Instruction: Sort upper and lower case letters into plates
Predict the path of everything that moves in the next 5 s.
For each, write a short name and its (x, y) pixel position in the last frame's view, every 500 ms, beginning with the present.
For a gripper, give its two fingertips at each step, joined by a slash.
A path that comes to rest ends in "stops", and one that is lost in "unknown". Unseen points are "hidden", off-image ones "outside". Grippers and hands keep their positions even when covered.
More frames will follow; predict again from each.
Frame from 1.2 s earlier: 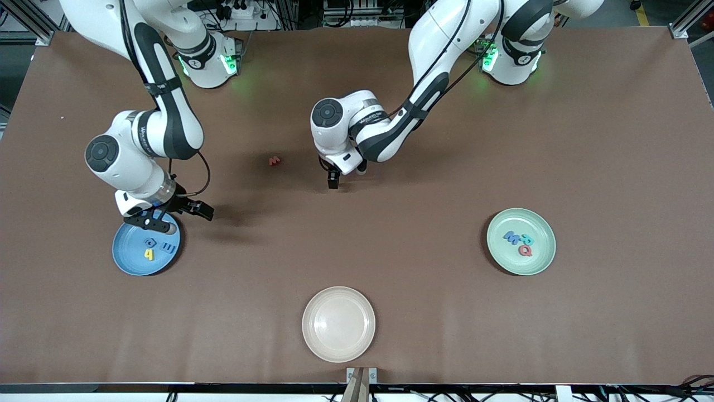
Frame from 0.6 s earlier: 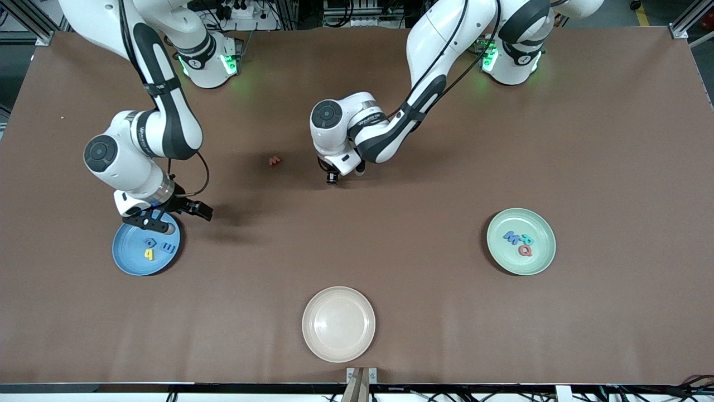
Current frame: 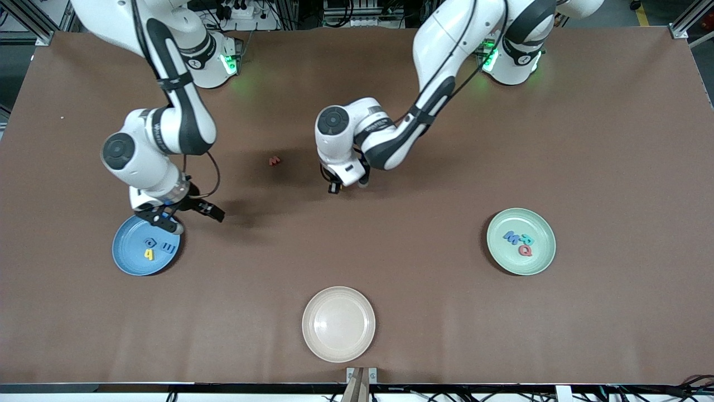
yellow letter H: hidden hidden hidden (502, 234) (522, 228) (515, 222) stops
robot's left gripper: (337, 188)/(338, 179) (378, 223)/(381, 213) (454, 247)/(459, 237) (501, 242)/(507, 234) (527, 241)/(534, 233) (533, 257)/(553, 233) (554, 235)/(584, 214) (597, 188)/(639, 172) (624, 163)/(670, 153) (628, 154)/(676, 147) (598, 150)/(645, 148)
robot's right gripper: (196, 208)/(221, 219) (244, 184)/(265, 201) (253, 170)/(269, 189) (276, 154)/(286, 176) (274, 149)/(283, 171) (270, 150)/(279, 172) (270, 152)/(279, 173) (274, 162)/(277, 169) (256, 184)/(260, 190) (177, 222)/(182, 228) (132, 232)/(139, 237)

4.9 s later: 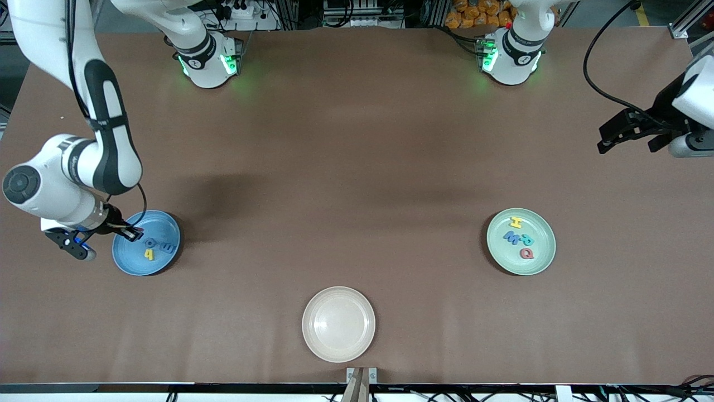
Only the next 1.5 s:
robot's right gripper: (133, 231)/(140, 236) (123, 234)/(138, 242) (118, 238)/(144, 251) (115, 223)/(147, 230)

